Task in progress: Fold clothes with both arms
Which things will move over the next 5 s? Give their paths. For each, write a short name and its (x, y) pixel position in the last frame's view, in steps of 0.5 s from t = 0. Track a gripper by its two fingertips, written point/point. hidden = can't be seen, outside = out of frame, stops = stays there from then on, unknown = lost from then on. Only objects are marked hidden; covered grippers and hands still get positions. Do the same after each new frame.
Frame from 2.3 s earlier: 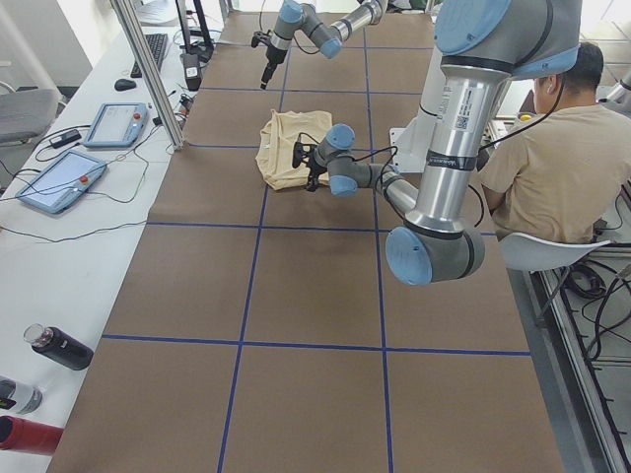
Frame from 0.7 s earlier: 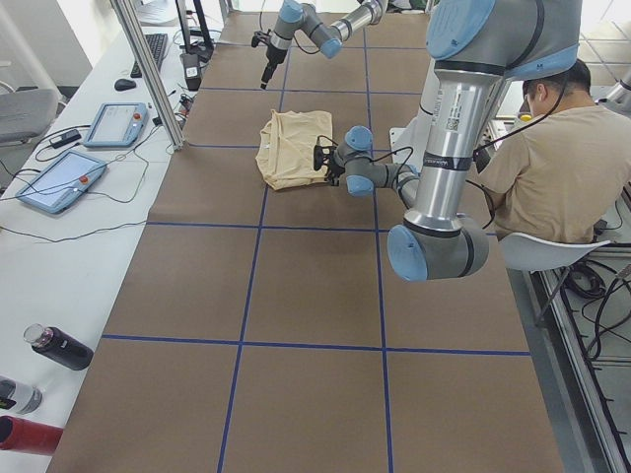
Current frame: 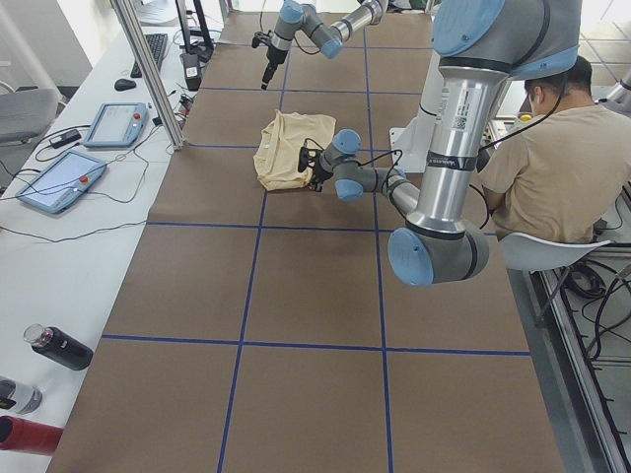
pale yellow shirt: (293, 149) (282, 158) (270, 167) (264, 172) (264, 172) (264, 172) (271, 167) (279, 162) (287, 156) stops
robot's left gripper: (308, 185)/(308, 185) (249, 197)/(249, 197) (212, 189)/(213, 187) (207, 192)/(216, 178) (210, 194)/(222, 177) stops
robot's right gripper: (264, 90)/(270, 81) (265, 92)/(271, 82) (268, 94)/(273, 85) (271, 109)/(277, 100) (269, 134)/(277, 125) (277, 144)/(282, 136) (283, 145)/(285, 141) (285, 142)/(285, 141) (307, 130)/(307, 130) (315, 129)/(315, 128) (300, 130)/(303, 119)

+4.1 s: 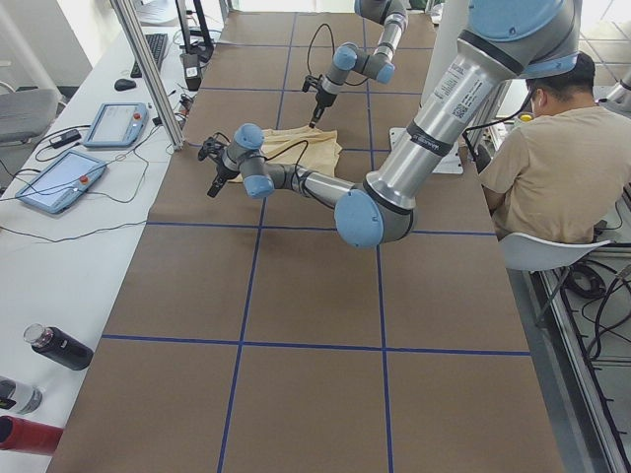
robot's left gripper: (211, 195)/(222, 177) (211, 195)/(222, 177) (211, 195)/(222, 177) (211, 195)/(222, 178) (211, 195)/(222, 178) (211, 195)/(223, 178) (211, 195)/(223, 177) (211, 195)/(223, 177) (221, 185)/(231, 166) (275, 170)/(281, 149) (310, 179)/(313, 158)
robot's right gripper: (311, 129)/(311, 128) (314, 130)/(315, 126) (297, 131)/(301, 119) (308, 136)/(311, 122) (317, 139)/(318, 130) (318, 135)/(318, 135) (323, 127)/(323, 127) (325, 126)/(325, 121) (316, 123)/(317, 111) (321, 110)/(322, 100) (321, 104)/(322, 95)

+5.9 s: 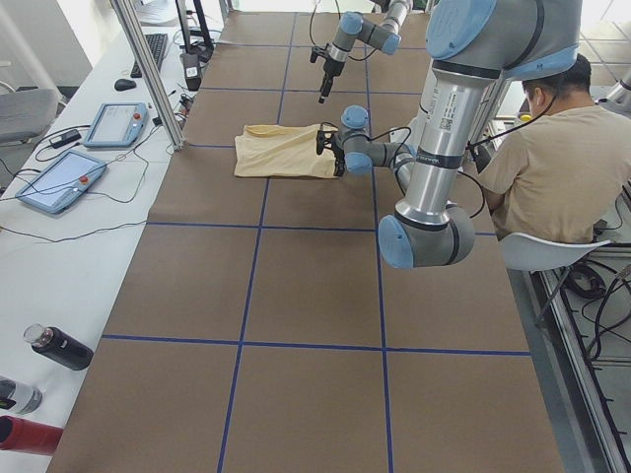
robot's left gripper: (335, 175)/(336, 157) (337, 176)/(338, 162) (337, 178)/(338, 164) (337, 179)/(338, 164) (337, 176)/(338, 167) (337, 169)/(337, 169) (337, 168)/(337, 167) (337, 167)/(337, 167) (337, 167)/(337, 167) (337, 167)/(337, 167) (339, 157)/(339, 157)
robot's right gripper: (321, 104)/(322, 94) (321, 104)/(322, 94) (320, 104)/(321, 94) (320, 104)/(321, 94) (320, 104)/(321, 94) (318, 110)/(320, 99) (314, 123)/(318, 114) (313, 130)/(317, 124) (315, 133)/(318, 128) (317, 131)/(317, 131) (321, 124)/(322, 124)

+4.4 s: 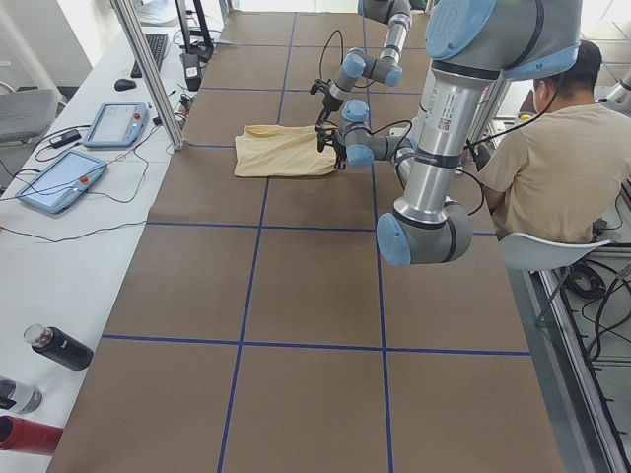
pale yellow shirt: (287, 151) (294, 147) (302, 143) (312, 141) (307, 143) (299, 145) (296, 144) (294, 143) stops
robot's left gripper: (337, 167)/(337, 167) (338, 162)/(338, 161) (353, 141)/(353, 140) (358, 134)/(358, 134) (328, 130)/(328, 129) (297, 132)/(297, 132) (276, 145)/(276, 144) (263, 156)/(265, 144) (251, 169)/(260, 151) stops
robot's right gripper: (316, 132)/(318, 130) (318, 127)/(319, 126) (342, 113)/(342, 113) (343, 108)/(343, 108) (317, 108)/(317, 108) (299, 109)/(299, 108) (287, 112)/(287, 112) (278, 112)/(283, 106) (293, 128)/(298, 117) (294, 140)/(297, 131) (291, 138)/(291, 136)

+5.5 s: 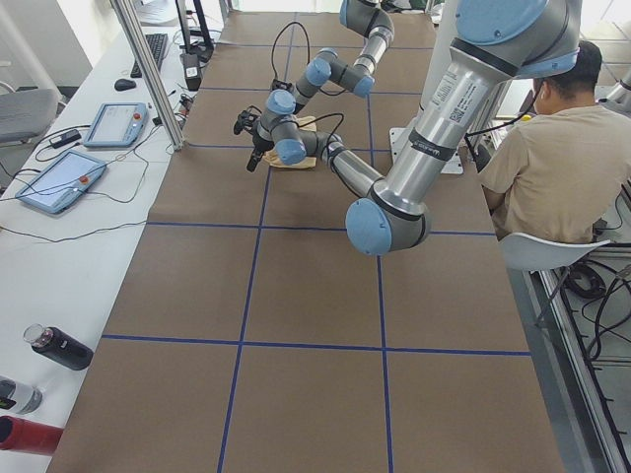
robot's right gripper: (274, 128)/(274, 128) (255, 133)/(255, 128) (263, 134)/(266, 120) (288, 136)/(292, 122) (291, 138)/(294, 129) (295, 140)/(299, 132) (286, 131)/(287, 129) (263, 126)/(263, 126) (251, 119)/(251, 118) (256, 96)/(260, 86) (279, 49)/(279, 37)

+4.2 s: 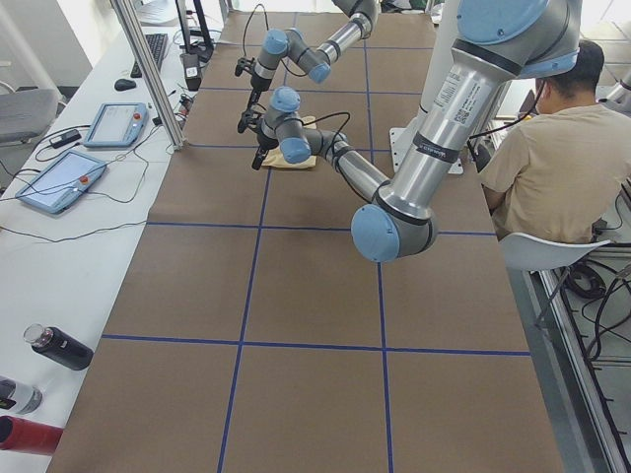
robot's left gripper: (256, 168)/(265, 150) (256, 168)/(269, 151) (231, 201)/(252, 186) (235, 267)/(256, 244) (252, 322)/(268, 292) (271, 337)/(285, 304) (282, 336)/(294, 302) (281, 335)/(294, 301) (280, 335)/(293, 302) (292, 345)/(304, 311) (293, 345)/(305, 311)
robot's right gripper: (250, 113)/(252, 108) (268, 71)/(270, 59) (289, 32)/(287, 20) (315, 7)/outside (334, 6)/outside (331, 10)/(331, 2) (328, 16)/(328, 7) stops

